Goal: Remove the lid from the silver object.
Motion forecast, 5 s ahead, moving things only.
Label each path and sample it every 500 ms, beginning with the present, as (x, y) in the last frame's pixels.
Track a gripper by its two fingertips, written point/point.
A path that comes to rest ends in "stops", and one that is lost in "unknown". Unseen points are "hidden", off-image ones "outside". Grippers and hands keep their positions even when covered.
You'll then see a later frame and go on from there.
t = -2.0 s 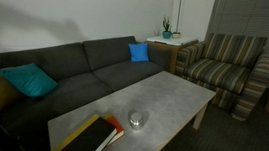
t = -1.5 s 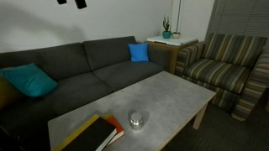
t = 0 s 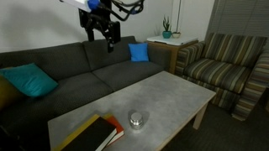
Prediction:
gripper: (111, 51)/(93, 42) (127, 78)/(111, 68) (129, 80)/(114, 70) (132, 95)/(119, 84) (135, 118)/(125, 106) (135, 121)/(125, 110) (134, 122)/(125, 110) (130, 120)/(122, 109) (132, 125)/(124, 114) (133, 124)/(125, 114) (137, 125)/(130, 114)

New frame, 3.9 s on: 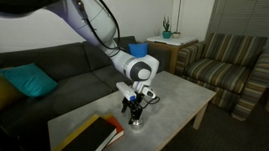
round silver lid: (136, 117) (136, 117) (136, 117) (136, 117) (136, 117) (136, 117) (136, 117) (136, 117) (137, 117) (137, 117) (140, 113)
gripper: (131, 123)/(123, 113) (132, 124)/(124, 114) (135, 125)/(129, 114) (141, 123)/(135, 113) (143, 122)/(137, 111) (143, 122)/(135, 112) (144, 122)/(135, 113) (143, 122)/(134, 113) (142, 122)/(135, 115) (142, 121)/(135, 115) (144, 116)/(137, 110)

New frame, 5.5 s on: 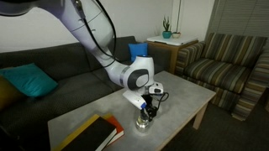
round silver lid: (145, 118) (147, 118) (147, 113) (141, 101) (134, 104) (131, 111) (130, 115) (129, 119) (127, 128) (128, 134) (128, 136)
gripper: (150, 120)/(143, 114) (153, 121)/(145, 115) (154, 117)/(146, 111) (147, 103)/(139, 99) (139, 107)/(132, 102) (134, 115)/(129, 109) (135, 119)/(131, 113) (134, 123)/(130, 116) (131, 133)/(128, 124) (132, 141)/(130, 130) (131, 141)/(130, 131)

